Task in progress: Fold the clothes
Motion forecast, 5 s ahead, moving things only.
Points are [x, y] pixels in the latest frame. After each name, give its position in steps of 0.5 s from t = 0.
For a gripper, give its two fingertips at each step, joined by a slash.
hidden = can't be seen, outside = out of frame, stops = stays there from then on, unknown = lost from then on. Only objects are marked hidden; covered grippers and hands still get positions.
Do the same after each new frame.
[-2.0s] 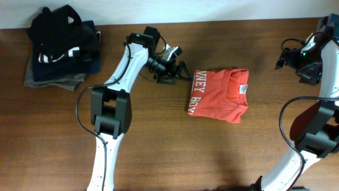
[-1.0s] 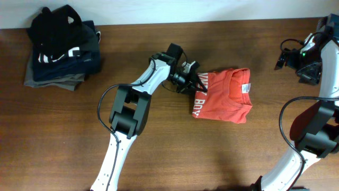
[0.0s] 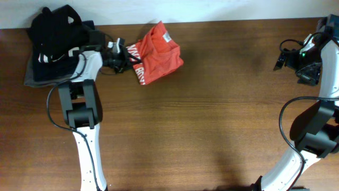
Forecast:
red folded T-shirt with white lettering: [156, 55] [156, 55] [158, 55] [163, 52] [145, 40] [114, 25] [85, 20] [63, 27] [62, 29] stops
robot's left gripper: [140, 63]/[140, 62] [128, 66]/[140, 55] [133, 68]/[148, 58] [151, 64]/[152, 64] [136, 45]/[137, 44] [94, 15]/[95, 15] [62, 17]/[63, 16] [40, 37]/[45, 34] [22, 42]/[32, 35] [38, 5]/[40, 4] [55, 20]/[56, 20]

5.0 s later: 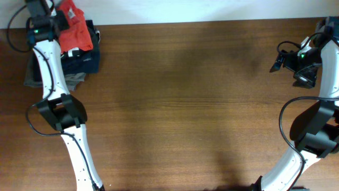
robot's left gripper: [55, 20]/[56, 20] [17, 17]/[19, 16] outside [43, 22]/[44, 22] [38, 26]/[40, 25] [24, 17]/[26, 16] [56, 2]/[58, 2] [59, 12]/[61, 12] [35, 4]/[38, 3] [43, 19]/[45, 18] [41, 10]/[44, 10]

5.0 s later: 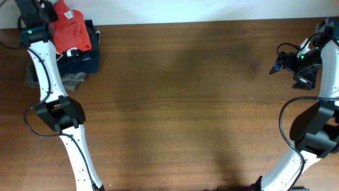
robot's left gripper: [41, 10]/[44, 10] [49, 22]/[54, 20] outside [15, 15]/[45, 7] [22, 26]/[51, 19] [25, 33]/[54, 25] stops
robot's right gripper: [270, 73]/[292, 86] [271, 70]/[294, 84] [293, 60]/[322, 76] [275, 96]/[310, 108] [286, 121]/[323, 136] [286, 121]/[323, 136] [279, 122]/[316, 134] [285, 116]/[324, 124] [261, 111]/[294, 112] [250, 108]/[281, 107] [247, 110]/[277, 110]

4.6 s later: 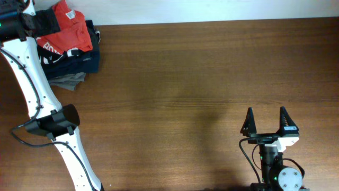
robot's left gripper: [25, 33]/[54, 25] [25, 33]/[54, 25] [25, 33]/[54, 25] [25, 33]/[54, 25] [25, 33]/[54, 25] [25, 33]/[54, 25] [29, 34]/[58, 25] [27, 3]/outside [33, 44]/[65, 33] [55, 99]/[86, 91] [63, 120]/[92, 112]
robot's right gripper: [250, 108]/[281, 107] [245, 112]/[273, 112] [243, 114]/[271, 115] stops

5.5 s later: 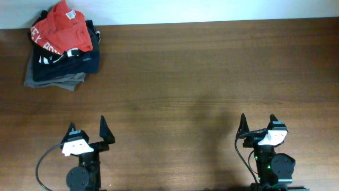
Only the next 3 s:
robot's left gripper: [72, 125]/[100, 117] [86, 122]/[114, 121] stops

